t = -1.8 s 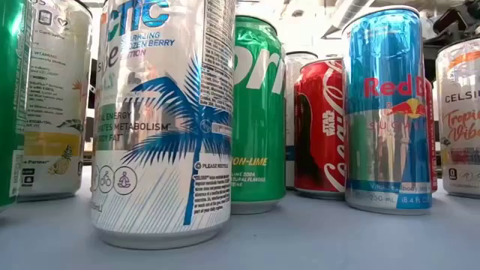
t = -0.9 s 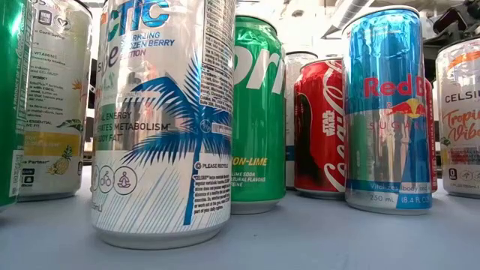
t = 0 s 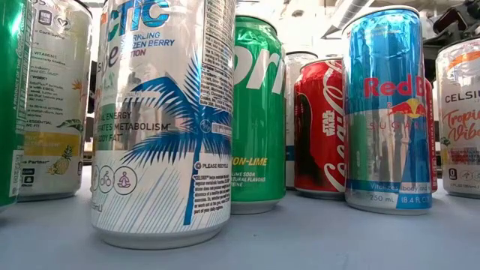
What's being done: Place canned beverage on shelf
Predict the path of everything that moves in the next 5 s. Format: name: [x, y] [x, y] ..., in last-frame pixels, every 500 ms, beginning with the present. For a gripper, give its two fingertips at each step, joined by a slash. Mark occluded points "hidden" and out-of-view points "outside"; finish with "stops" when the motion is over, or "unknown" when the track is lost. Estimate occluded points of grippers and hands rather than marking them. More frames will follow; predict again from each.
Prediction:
robot's left gripper: [123, 62]/[123, 62] [133, 56]/[133, 56] [138, 63]/[138, 63] [135, 23]/[135, 20] outside outside outside outside outside outside outside
robot's right gripper: [392, 59]/[386, 65] [392, 59]/[386, 65] [392, 59]/[386, 65] [389, 37]/[384, 46] outside outside/[395, 3] outside outside outside outside/[421, 6] outside/[442, 10]

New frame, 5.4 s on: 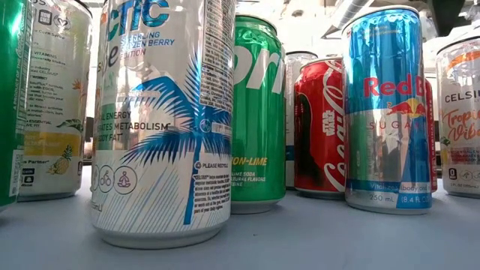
white and orange Celsius Tropical Vibe can: [467, 118] [467, 118] [467, 118] [467, 118] [448, 85] [379, 56] [317, 56] [295, 55] [287, 43] [284, 26] [289, 17]
robot's right gripper: outside/[452, 33] outside/[445, 58] outside/[451, 80] [475, 70]/[452, 81] [463, 35]/[445, 49] [360, 17]/[358, 24] [308, 35]/[309, 36] [293, 41]/[292, 42] [292, 20]/[285, 26] outside/[283, 3] outside

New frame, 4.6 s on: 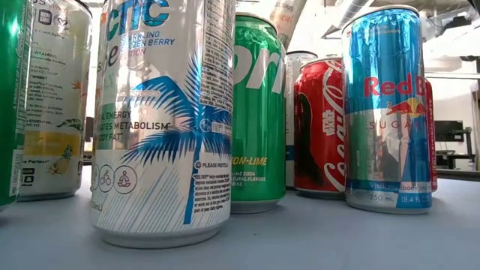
white and orange Celsius Tropical Vibe can: [283, 22] [291, 15] [292, 15] [293, 16] [288, 15] [284, 14] [282, 13] [280, 13] [276, 18] [271, 26] [266, 33]
robot's left gripper: outside outside outside outside outside outside outside outside [254, 12]/outside [266, 22]/[273, 0] [271, 21]/outside
robot's right gripper: outside/[284, 1] outside outside outside outside/[289, 3] [299, 1]/[286, 13] [298, 0]/[285, 14] [296, 1]/[283, 13] outside/[278, 12] outside/[276, 10] outside/[271, 5]

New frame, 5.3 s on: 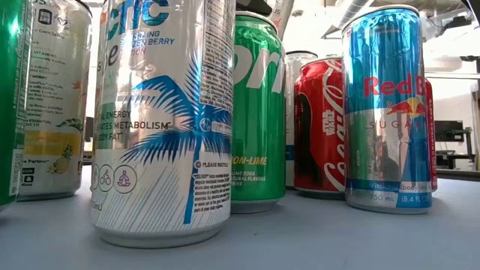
robot's left gripper: [272, 17]/outside [270, 20]/[276, 3] [260, 22]/[267, 6] [236, 3]/outside [223, 39]/[225, 30] [218, 66]/[220, 58] [215, 64]/[217, 56] [212, 71]/[215, 63] stops
robot's right gripper: outside/[269, 4] outside/[264, 2] outside outside outside outside outside outside outside stops

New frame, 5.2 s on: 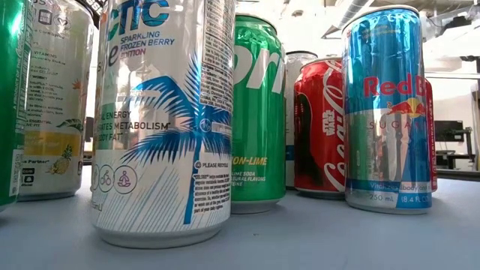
robot's left gripper: [214, 74]/[216, 63] [210, 74]/[213, 62] [191, 64]/[193, 50] outside outside outside outside outside outside [188, 18]/outside [186, 33]/outside

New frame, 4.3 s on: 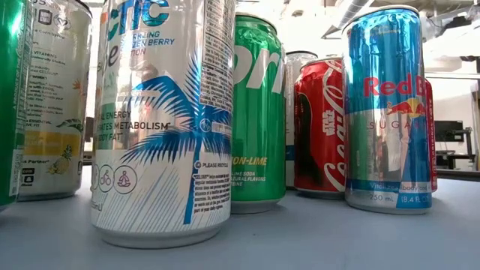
robot's left gripper: [192, 10]/outside [186, 25]/outside [182, 33]/outside [187, 24]/outside outside outside outside [232, 11]/[236, 0] [241, 40]/[244, 34] [239, 38]/[243, 33] [234, 41]/[236, 32]
robot's right gripper: outside outside outside outside outside outside outside outside outside outside outside/[318, 0]

